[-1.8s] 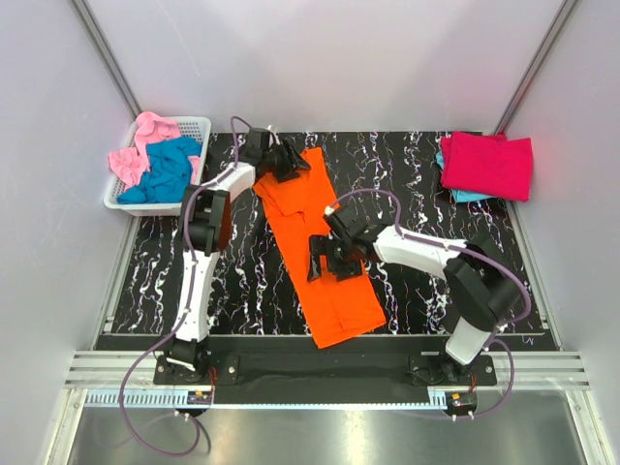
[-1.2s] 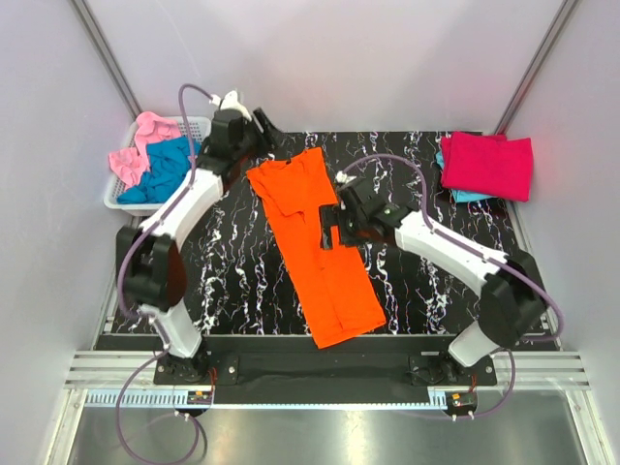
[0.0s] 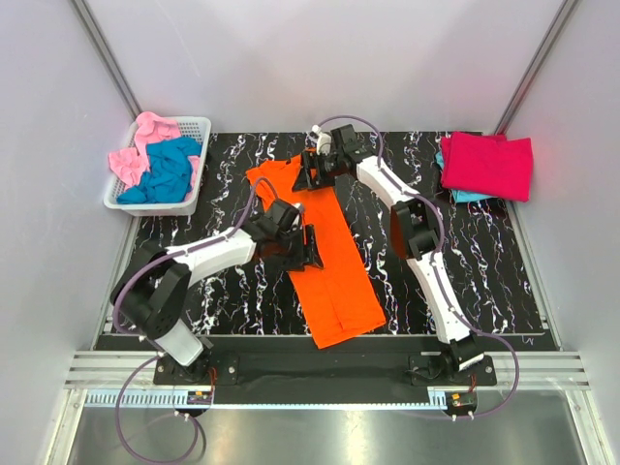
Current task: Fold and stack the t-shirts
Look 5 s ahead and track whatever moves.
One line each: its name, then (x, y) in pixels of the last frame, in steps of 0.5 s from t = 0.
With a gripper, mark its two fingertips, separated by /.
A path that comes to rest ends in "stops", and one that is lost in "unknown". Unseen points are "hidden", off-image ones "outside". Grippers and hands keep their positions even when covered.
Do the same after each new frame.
orange t-shirt: (317, 247) (317, 245) (311, 240) stops
robot's left gripper: (305, 269)/(322, 266) (306, 274)/(325, 273) (288, 270)/(308, 270) (278, 269)/(298, 268) (266, 258)/(288, 255) (253, 289)/(274, 283) (260, 308)/(274, 302) (270, 315)/(276, 311) (273, 321)/(278, 318) (273, 325)/(279, 321) (275, 326)/(278, 324)
robot's right gripper: (293, 191)/(308, 190) (295, 191)/(309, 191) (311, 179)/(325, 183) (313, 175)/(325, 181) (316, 172)/(333, 178) (333, 231)/(356, 230) (347, 289)/(368, 289) (340, 304)/(359, 307) (333, 311)/(350, 313) (341, 318)/(354, 319) (345, 319)/(347, 319)

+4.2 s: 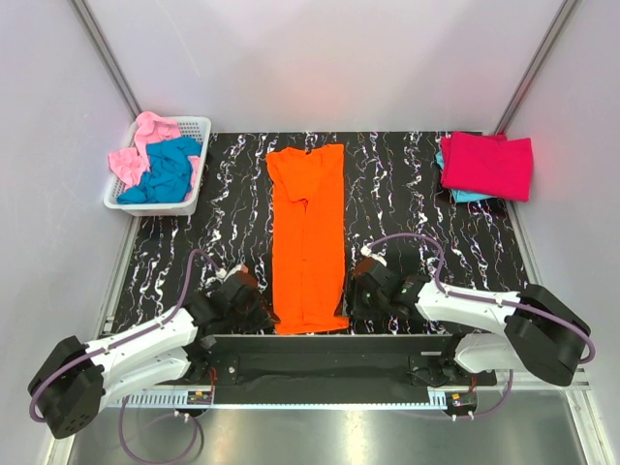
orange t-shirt: (308, 237) (308, 237) (309, 237) (309, 238) (310, 242) (312, 240) (311, 223) (310, 213) (311, 206) (309, 201) (308, 199)
robot's left gripper: (273, 323)/(278, 319) (273, 325)/(279, 322) (276, 325)/(276, 325) (275, 324)/(275, 324) (277, 324)/(277, 324) (280, 320)/(280, 320) (281, 269)/(281, 268) (270, 244)/(270, 244) (286, 210)/(286, 209) (277, 198)/(279, 197) (254, 206)/(260, 203)
robot's right gripper: (336, 314)/(353, 316) (341, 318)/(353, 319) (346, 320)/(346, 320) (349, 321)/(349, 321) (352, 323)/(352, 323) (354, 321)/(354, 321) (347, 287)/(347, 287) (349, 228)/(349, 228) (345, 206)/(345, 206) (338, 191)/(348, 190) (344, 186)/(356, 186)

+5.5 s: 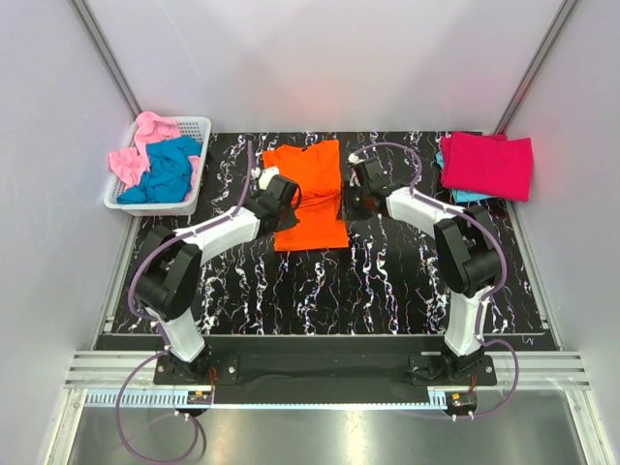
orange t-shirt: (307, 197) (310, 212) (313, 227) (308, 240) stops
robot's left gripper: (288, 221)/(290, 221) (292, 242)/(294, 241) (287, 265)/(289, 265) (274, 285)/(277, 284) (266, 262)/(268, 261) (272, 265)/(274, 264) (276, 248)/(278, 248) (279, 232)/(281, 232) (260, 218)/(267, 216) (258, 265)/(270, 260) (260, 294)/(271, 288)
robot's right gripper: (338, 218)/(346, 218) (325, 240)/(332, 239) (329, 266)/(335, 265) (348, 288)/(354, 287) (336, 272)/(343, 271) (322, 261)/(329, 260) (326, 243)/(332, 242) (331, 227)/(336, 227) (343, 228)/(366, 228) (354, 269)/(377, 270) (340, 292)/(360, 294)

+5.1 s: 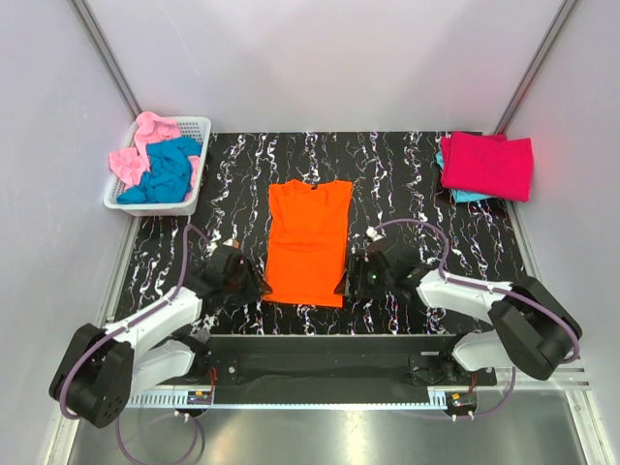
orange t-shirt: (307, 243) (307, 243) (307, 243) (308, 245) (311, 250) (312, 249) (312, 238) (315, 230) (317, 226) (315, 220) (316, 215)
robot's left gripper: (259, 296)/(271, 289) (260, 299)/(269, 293) (264, 298)/(270, 294) (268, 297)/(268, 297) (269, 302)/(269, 302) (267, 300)/(268, 299) (265, 266)/(265, 266) (273, 237)/(273, 236) (278, 211)/(278, 210) (276, 198)/(277, 198) (259, 194)/(275, 189)
robot's right gripper: (336, 291)/(355, 294) (328, 294)/(343, 297) (330, 302)/(341, 304) (337, 305)/(337, 305) (348, 311)/(348, 311) (351, 301)/(351, 301) (353, 274)/(353, 274) (361, 238)/(361, 238) (351, 199)/(351, 199) (342, 188)/(342, 188) (346, 185)/(353, 184)

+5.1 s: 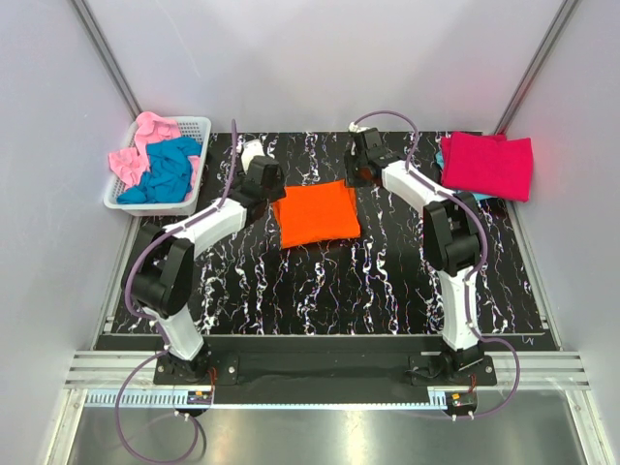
orange t-shirt: (317, 214) (318, 217) (320, 221) (319, 226) (315, 231) (311, 237) (309, 239) (308, 239) (308, 238) (322, 223) (381, 172)
robot's left gripper: (261, 191)/(277, 186) (298, 211)/(312, 207) (294, 241)/(309, 236) (282, 245)/(297, 241) (262, 259)/(278, 254) (260, 246)/(277, 242) (267, 242)/(284, 240) (268, 245)/(286, 243) stops
robot's right gripper: (346, 184)/(353, 183) (340, 212)/(345, 212) (342, 240)/(345, 240) (348, 246)/(350, 246) (361, 254)/(364, 254) (360, 238)/(380, 238) (345, 242)/(363, 242) (334, 235)/(351, 237) (337, 239)/(338, 240) (349, 208)/(349, 208) (406, 161)/(406, 161)

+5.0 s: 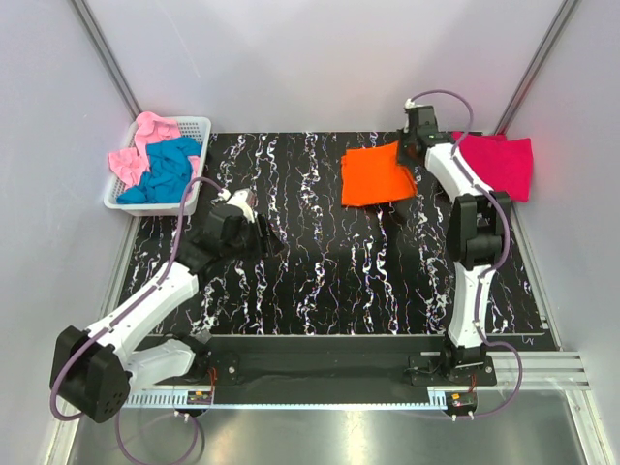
orange t-shirt: (376, 174) (446, 150) (470, 149) (487, 151) (496, 156) (500, 160) stops
robot's left gripper: (265, 248)/(283, 246) (270, 254)/(287, 252) stops
robot's right gripper: (402, 162)/(402, 162) (472, 131)/(472, 131) (509, 143)/(509, 143) (527, 143)/(527, 143) (543, 150)/(543, 150) (528, 141)/(547, 153) (493, 120)/(513, 131) (482, 132)/(502, 142) (457, 151)/(474, 160) (445, 153)/(459, 162) (433, 152)/(448, 158)

